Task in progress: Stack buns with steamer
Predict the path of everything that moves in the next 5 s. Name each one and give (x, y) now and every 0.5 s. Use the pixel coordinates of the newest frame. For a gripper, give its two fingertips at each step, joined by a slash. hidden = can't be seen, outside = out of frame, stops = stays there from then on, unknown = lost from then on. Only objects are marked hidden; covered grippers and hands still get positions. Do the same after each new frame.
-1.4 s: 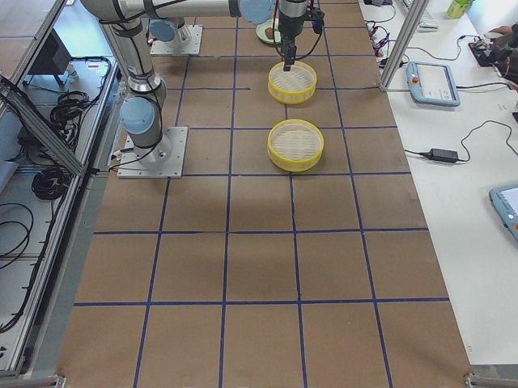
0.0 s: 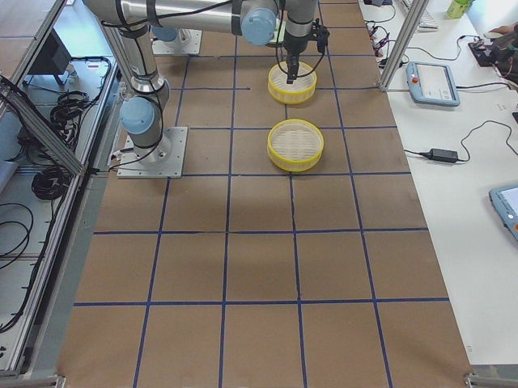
yellow steamer basket: (295, 145) (295, 145) (295, 145) (295, 145) (295, 145) (295, 145) (299, 144) (304, 143) (311, 125) (316, 100) (309, 87)
white bun: hidden hidden (277, 27) (277, 27) (280, 26) (288, 24) (291, 33) (292, 45) hidden hidden hidden
right gripper: (290, 84)/(292, 79) (298, 116)/(300, 111) (306, 148)/(308, 142) (305, 168)/(307, 162) (300, 173)/(301, 168) (298, 170)/(299, 167) (303, 167)/(303, 164) (308, 164)/(309, 161) (314, 145)/(314, 142) (315, 119)/(316, 115) (304, 103)/(306, 100)
left gripper: outside outside (277, 26)/(279, 22) (276, 26)/(278, 23) (279, 26)/(281, 23) (288, 25)/(290, 21) (289, 34)/(293, 32) (289, 46)/(296, 47) (289, 45)/(294, 45) (288, 38)/(291, 35) outside

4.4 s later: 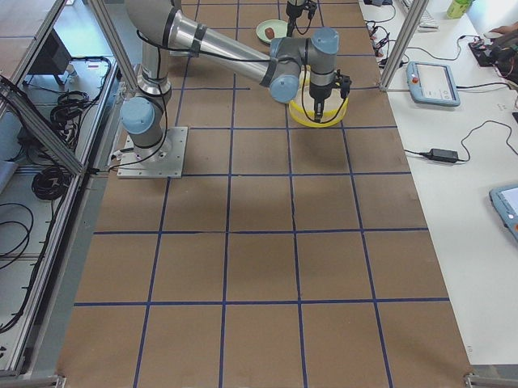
yellow steamer basket: (318, 103) (311, 90) (304, 77) (299, 71) (296, 72) stops
brown bun: (270, 33) hidden hidden hidden hidden hidden hidden hidden (300, 61) stops
right gripper: (317, 122)/(318, 119) (307, 107)/(308, 104) (296, 92)/(298, 89) (290, 86)/(292, 82) (288, 87)/(290, 84) (287, 88)/(289, 84) (289, 87)/(291, 82) (293, 84)/(295, 79) (297, 81)/(299, 76) (291, 76)/(293, 71) (284, 70)/(287, 65)
left gripper: (288, 38)/(291, 35) outside outside outside outside (303, 40)/(306, 36) outside outside outside outside outside

